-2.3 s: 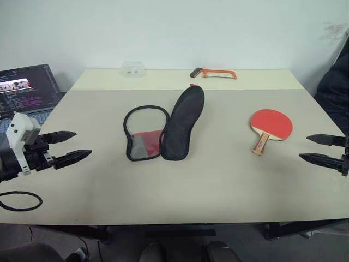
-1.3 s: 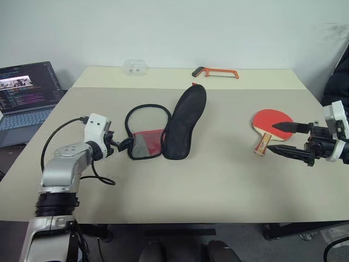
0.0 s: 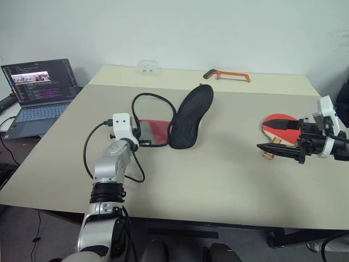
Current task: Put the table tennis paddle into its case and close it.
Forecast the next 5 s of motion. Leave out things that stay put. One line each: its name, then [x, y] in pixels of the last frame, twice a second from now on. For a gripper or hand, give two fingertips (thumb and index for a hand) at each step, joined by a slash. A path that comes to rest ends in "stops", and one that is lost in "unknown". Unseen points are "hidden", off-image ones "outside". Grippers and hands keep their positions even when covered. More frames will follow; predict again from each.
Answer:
red and black paddle case: [173, 117] [173, 108] [177, 100] [191, 103] [208, 107] [210, 112] [210, 120] [219, 122] [213, 119] [217, 118] [222, 120]
blue-grey plush zipper charm: [191, 122] [191, 122] [191, 122] [195, 124] [200, 124] [202, 124] hidden hidden hidden hidden [209, 123]
left gripper: [136, 130]/[140, 132] [144, 111]/[147, 112] [156, 94]/[159, 95] [174, 97]/[177, 98] [201, 113]/[204, 115] [197, 121]/[199, 123] [175, 118]/[178, 120] [184, 119]/[187, 121] [175, 115]/[178, 116] [184, 113]/[188, 115] [194, 117]/[197, 119]
right gripper: [262, 123]/[256, 145] [261, 123]/[255, 145] [261, 122]/[255, 144] [261, 121]/[255, 144] [261, 122]/[255, 144] [260, 123]/[254, 144] [259, 122]/[253, 144] [257, 122]/[251, 144] [256, 120]/[251, 142] stops

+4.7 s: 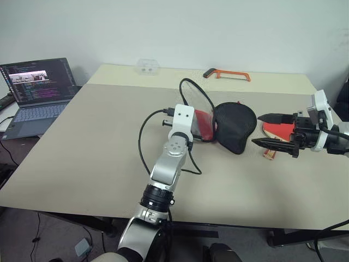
red and black paddle case: [219, 118] [225, 122] [223, 124] [220, 125] [224, 125] [220, 125] stops
left gripper: [189, 115]/[192, 116] [197, 119]/[200, 121] [192, 118]/[198, 122] [164, 120]/[177, 119] [170, 129]/[178, 138] [172, 121]/[179, 131] [182, 112]/[190, 120] [187, 112]/[196, 119] [174, 118]/[182, 128] [162, 125]/[168, 137] [161, 127]/[167, 141]
right gripper: [257, 118]/[251, 140] [257, 118]/[251, 140] [254, 119]/[248, 141] [252, 119]/[247, 141] [254, 120]/[248, 142] [257, 122]/[251, 144] [254, 121]/[247, 142] [254, 121]/[247, 140] [266, 123]/[257, 136] [278, 126]/[268, 131] [276, 132]/[267, 134]

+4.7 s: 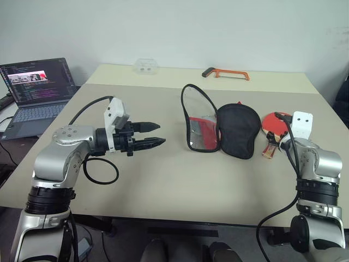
red and black paddle case: [221, 125] [218, 124] [214, 124] [211, 123] [214, 123] [214, 123] [215, 123] [215, 123] [216, 123] [225, 124] [233, 125]
red table tennis paddle: [279, 131] [276, 129] [276, 121] [276, 97] [235, 108] [234, 114] [233, 119] [232, 122] stops
blue-grey plush zipper charm: [206, 123] [203, 123] [200, 123] [197, 122] stops
left gripper: [161, 126]/[166, 140] [162, 127]/[168, 141] [162, 127]/[168, 142] [158, 126]/[165, 140] [157, 128]/[164, 142] [156, 126]/[163, 139] [155, 123]/[162, 136] [156, 121]/[163, 133] [173, 126]/[178, 131] [206, 127]/[209, 129] [223, 123]/[226, 125]
right gripper: [279, 130]/[268, 133] [275, 134]/[266, 136] [273, 131]/[267, 132] [274, 111]/[268, 112] [239, 123]/[233, 124] [239, 126]/[230, 128] [238, 130]/[226, 131] [241, 128]/[226, 132] [238, 122]/[227, 138] [243, 114]/[232, 136] [263, 105]/[248, 117]

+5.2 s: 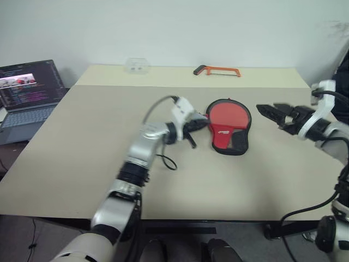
red and black paddle case: [229, 125] [233, 126] [229, 125] [224, 125] [222, 124] [217, 129] [204, 155] [201, 168] [199, 174] [200, 176] [205, 177]
red table tennis paddle: [229, 121] [233, 122] [229, 121] [224, 120] [222, 120] [217, 125] [204, 148] [201, 160] [199, 165] [200, 167] [204, 167]
blue-grey plush zipper charm: [194, 121] [197, 122] [194, 122] [191, 122] [190, 122] [186, 123] [171, 137] [168, 140] [168, 140] [171, 140] [176, 139]
left gripper: [207, 120]/[210, 122] [170, 118]/[178, 141] [164, 124]/[173, 147] [159, 130]/[168, 154] [158, 133]/[166, 156] [153, 136]/[162, 159] [145, 137]/[154, 160] [142, 138]/[151, 161] [142, 139]/[151, 162] [142, 138]/[151, 161] [142, 128]/[153, 150]
right gripper: [273, 104]/[256, 106] [251, 131]/[248, 129] [241, 137]/[238, 133] [231, 143]/[228, 137] [227, 144]/[225, 140] [219, 149]/[216, 146] [209, 179]/[208, 176] [210, 194]/[209, 192] [210, 202]/[208, 199] [214, 198]/[210, 202] [242, 173]/[233, 191]

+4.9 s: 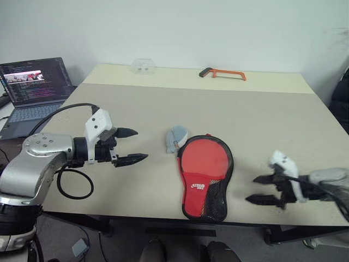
blue-grey plush zipper charm: [177, 139] [176, 139] [174, 139] [175, 138] [177, 138] [181, 133] [195, 126] [210, 119] [211, 119] [206, 119] [200, 121]
left gripper: [139, 133]/[148, 155] [158, 112]/[170, 129] [168, 120]/[179, 134] [173, 124]/[181, 134] [178, 128]/[183, 133] [183, 128]/[186, 130] [197, 122]/[200, 125] [210, 117]/[215, 120] [215, 115]/[221, 125] [213, 111]/[222, 130] [206, 96]/[219, 115]
right gripper: [252, 181]/[245, 199] [200, 140]/[188, 158] [199, 151]/[186, 166] [198, 151]/[185, 165] [197, 150]/[185, 164] [197, 151]/[185, 164] [195, 154]/[183, 168] [194, 158]/[181, 173] [193, 159]/[180, 174] stops

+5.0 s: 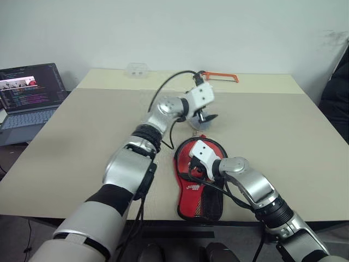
red and black paddle case: [201, 177] [204, 179] [202, 177] [204, 178] [206, 178] [206, 178] [206, 178] [207, 177] [210, 178] [215, 178] [219, 179]
red table tennis paddle: [201, 168] [204, 169] [202, 168] [204, 168] [206, 168] [206, 168] [206, 168] [207, 168] [210, 168] [215, 168] [219, 169]
blue-grey plush zipper charm: [200, 121] [205, 120] [202, 120] [203, 119] [203, 119] [206, 117] [211, 115] [216, 113] [231, 119] [243, 132] [252, 150]
left gripper: [206, 96]/[219, 115] [181, 92]/[189, 116] [196, 142]/[209, 160] [198, 143]/[211, 159] [200, 143]/[214, 158] [207, 144]/[220, 159] [210, 144]/[222, 158] [213, 143]/[224, 157] [215, 142]/[226, 156] [218, 141]/[229, 155] [220, 141]/[231, 154]
right gripper: [190, 159]/[178, 174] [204, 158]/[196, 177] [227, 96]/[215, 112] [215, 103]/[205, 115] [203, 109]/[196, 119] [203, 111]/[198, 119] [207, 110]/[203, 116] [212, 109]/[209, 114] [229, 116]/[226, 120] [246, 130]/[244, 134] [259, 148]/[257, 153]
human hand: outside outside outside outside [1, 101]/[9, 108] [4, 99]/[22, 107] [7, 93]/[37, 104] [9, 87]/[52, 101] outside outside outside

